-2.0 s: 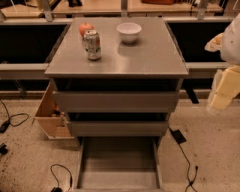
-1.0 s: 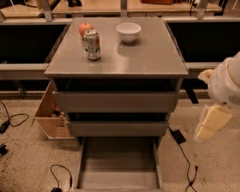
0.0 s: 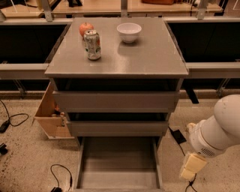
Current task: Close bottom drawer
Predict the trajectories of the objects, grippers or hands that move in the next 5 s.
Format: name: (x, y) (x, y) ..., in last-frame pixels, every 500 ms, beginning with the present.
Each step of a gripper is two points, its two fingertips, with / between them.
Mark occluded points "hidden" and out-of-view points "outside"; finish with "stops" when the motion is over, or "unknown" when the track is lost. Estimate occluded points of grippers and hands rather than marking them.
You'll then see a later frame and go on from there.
robot gripper with yellow fingers: (188, 128)/(183, 179) (185, 131)/(181, 179) (180, 145)/(177, 182) (174, 171)/(170, 190) outside outside outside outside outside (146, 190)/(146, 190) (143, 190)/(143, 190)

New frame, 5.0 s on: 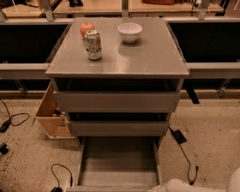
gray drawer: (119, 164) (118, 161) (118, 158) (118, 156) (118, 153) (118, 152) (118, 151) (118, 148) (118, 145) (118, 143) (118, 142)
robot gripper with yellow fingers: (143, 190)/(143, 190) (140, 190)/(140, 190) (139, 190)/(139, 190) (138, 189)/(138, 190) (138, 184)/(138, 186) (133, 181)/(133, 183) (131, 179)/(131, 180) (131, 174)/(131, 176) (132, 171)/(132, 173) (132, 167)/(133, 168) (133, 164)/(133, 166)

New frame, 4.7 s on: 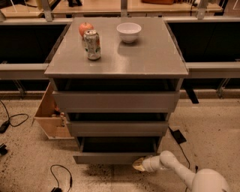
gray drawer: (118, 143) (118, 142) (118, 141) (118, 140) (118, 140) (118, 139) (118, 138) (118, 138) (118, 138) (118, 136) (118, 135)
robot gripper with yellow fingers: (133, 165)/(133, 167) (133, 163)/(134, 165) (134, 161)/(134, 163) (134, 160)/(134, 161) (134, 158)/(135, 160) (135, 156)/(135, 158) (135, 155)/(135, 157) (135, 155)/(135, 156) (136, 154)/(134, 160) (137, 151)/(133, 166) (138, 149)/(133, 167)

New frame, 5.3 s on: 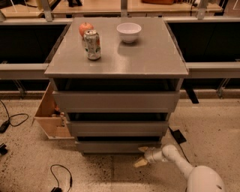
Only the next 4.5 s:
robot gripper with yellow fingers: (138, 148)/(134, 166) (137, 153)/(135, 161) (142, 150)/(141, 155) (152, 144)/(151, 148) (161, 137)/(160, 141) (161, 137)/(160, 140) (161, 137)/(160, 141) (168, 143)/(166, 148) (175, 153)/(174, 160) (180, 159)/(179, 166)

